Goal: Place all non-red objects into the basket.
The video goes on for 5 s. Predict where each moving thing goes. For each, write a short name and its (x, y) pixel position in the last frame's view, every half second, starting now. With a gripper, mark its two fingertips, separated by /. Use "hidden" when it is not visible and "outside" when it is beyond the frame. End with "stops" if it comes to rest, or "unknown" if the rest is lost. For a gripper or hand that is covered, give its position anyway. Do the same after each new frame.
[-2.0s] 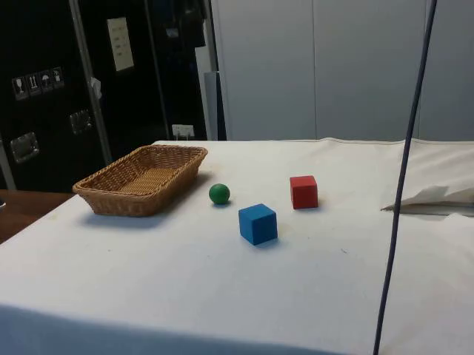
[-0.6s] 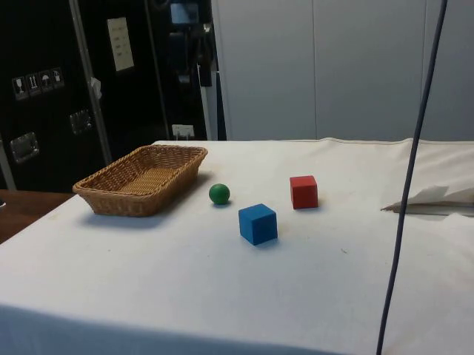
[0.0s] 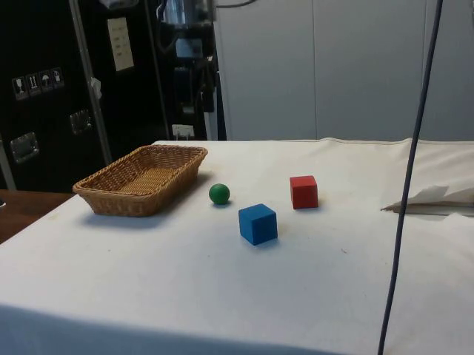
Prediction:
green ball: (219, 194) (219, 194) (219, 194) (219, 194) (219, 194) (219, 195) (219, 196) (210, 187) (196, 172) (179, 163) (158, 166)
robot gripper: (190, 125)/(209, 110) (196, 144)/(213, 129) (199, 162)/(216, 147) (204, 177)/(221, 162) (207, 191)/(224, 177) (210, 197)/(223, 185) (213, 203)/(223, 193) (206, 197)/(214, 187) (191, 181)/(200, 172) (175, 173)/(184, 164) (153, 175)/(163, 166)

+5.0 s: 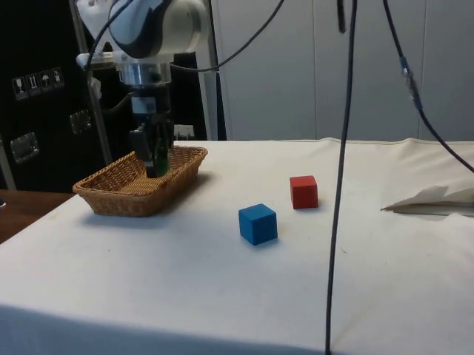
green ball: (158, 166) (147, 172) (150, 183) (150, 191) stops
robot gripper: (153, 175)/(163, 166) (141, 182)/(153, 174) (144, 192)/(156, 183) (139, 194)/(161, 182) (135, 175)/(156, 163) (130, 155)/(152, 145) (133, 146)/(155, 137) (138, 140)/(160, 131) (139, 136)/(160, 126) (153, 128)/(172, 118) (161, 129)/(176, 118)

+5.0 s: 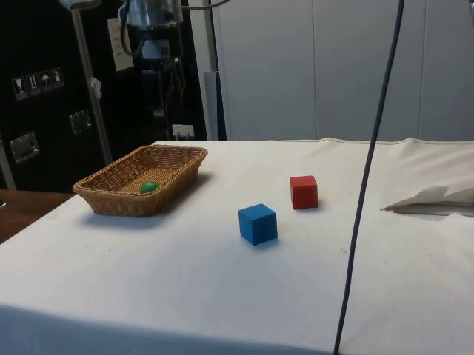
robot gripper: (161, 129)/(176, 118) (174, 128)/(185, 115) (188, 133)/(193, 119) (199, 141)/(200, 127) (210, 149)/(209, 133) (216, 155)/(213, 139) (222, 169)/(214, 151) (241, 191)/(227, 172) (248, 213)/(230, 191) (253, 219)/(233, 198) (258, 228)/(237, 208)

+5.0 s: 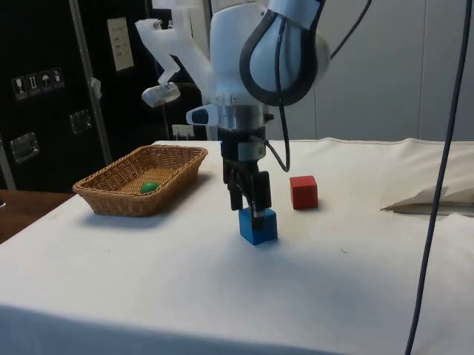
blue cube: (258, 224) (258, 224) (254, 214) (250, 204) (238, 186) (220, 167) (205, 156) (193, 147) (182, 148) (178, 154) (174, 154)
robot gripper: (258, 228)/(237, 208) (264, 235)/(244, 215) (259, 226)/(244, 207) (254, 216)/(244, 199) (240, 197)/(235, 181) (220, 177)/(218, 163) (203, 165)/(205, 152) (190, 157)/(194, 144) (178, 157)/(184, 145) (173, 164)/(180, 152) (169, 162)/(176, 151)

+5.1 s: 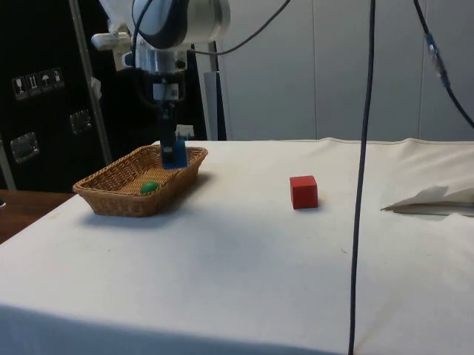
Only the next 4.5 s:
blue cube: (173, 153) (168, 148) (165, 150) (166, 160) (167, 169) stops
robot gripper: (168, 161)/(176, 150) (163, 156)/(171, 146) (159, 158)/(168, 148) (159, 164)/(168, 152) (158, 168)/(170, 154) (159, 163)/(171, 149) (165, 147)/(177, 134) (171, 131)/(182, 120) (178, 118)/(186, 107) (178, 109)/(186, 99)

